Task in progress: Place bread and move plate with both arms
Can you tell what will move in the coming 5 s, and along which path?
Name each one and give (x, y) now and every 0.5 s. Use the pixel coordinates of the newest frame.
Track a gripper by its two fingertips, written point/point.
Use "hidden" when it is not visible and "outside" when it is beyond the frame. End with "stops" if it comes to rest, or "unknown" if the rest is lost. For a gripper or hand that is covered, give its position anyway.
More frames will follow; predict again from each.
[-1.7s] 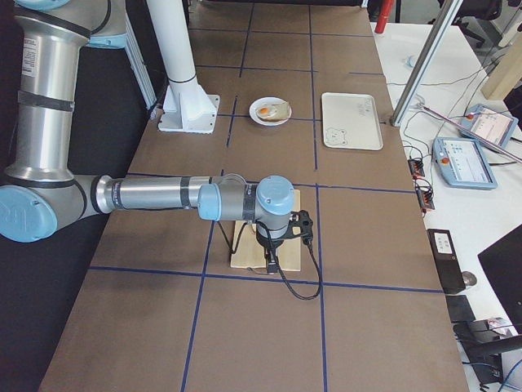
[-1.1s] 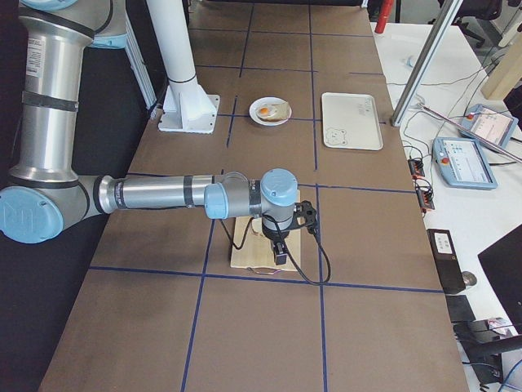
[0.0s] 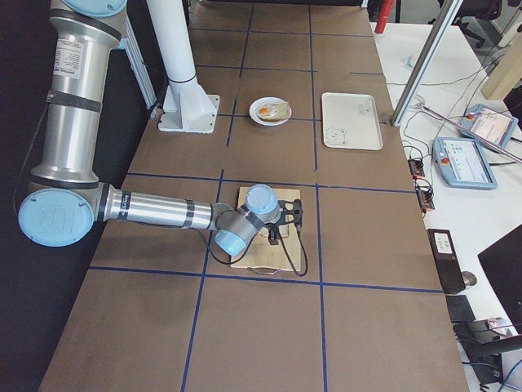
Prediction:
plain bread slice: (270, 226) (270, 226) (270, 226) (270, 226) (270, 226) (270, 226) hidden hidden hidden hidden (276, 105)
robot's right gripper: (277, 214)/(277, 238) (273, 215)/(273, 237) (272, 219)/(272, 238) (271, 222)/(271, 238) (271, 224)/(271, 236) (271, 229)/(271, 231) (271, 218)/(271, 219) (284, 185)/(284, 186) (299, 140)/(299, 140) (291, 111)/(291, 111) (278, 102)/(278, 102)

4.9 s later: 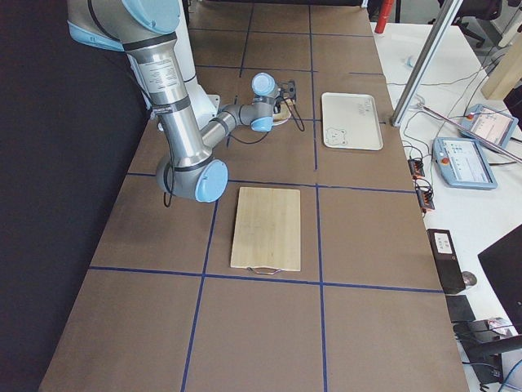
robot's left gripper: outside/(276, 2) outside/(276, 2) outside/(277, 2) outside/(277, 2) outside/(280, 2) outside/(288, 1) outside/(290, 3) (294, 14)/(291, 16) (286, 48)/(287, 49) (271, 77)/(274, 75) (263, 96)/(266, 91)
robot's right gripper: (279, 103)/(279, 104) (275, 104)/(275, 104) (272, 110)/(272, 111) (269, 106)/(270, 118) (285, 115)/(287, 132) (302, 150)/(309, 169) (291, 208)/(303, 230) (267, 240)/(277, 266) stops

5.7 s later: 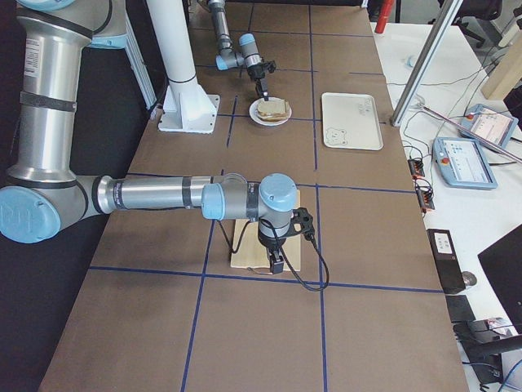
plain bread slice: (272, 108) (274, 107) (277, 107) (291, 104) (318, 98) (340, 103) (359, 110) stops
white plate with toast and egg: (270, 111) (271, 112) (272, 112) (286, 110) (313, 104) (336, 110) (355, 117) stops
robot's left gripper: (264, 104)/(266, 101) (266, 106)/(266, 105) (266, 104)/(266, 104) (273, 97)/(273, 97) (301, 94)/(301, 93) (329, 105)/(330, 104) (341, 109)/(342, 108) (335, 92)/(345, 89) (317, 61)/(321, 61) (306, 27)/(302, 33) outside/(293, 8)

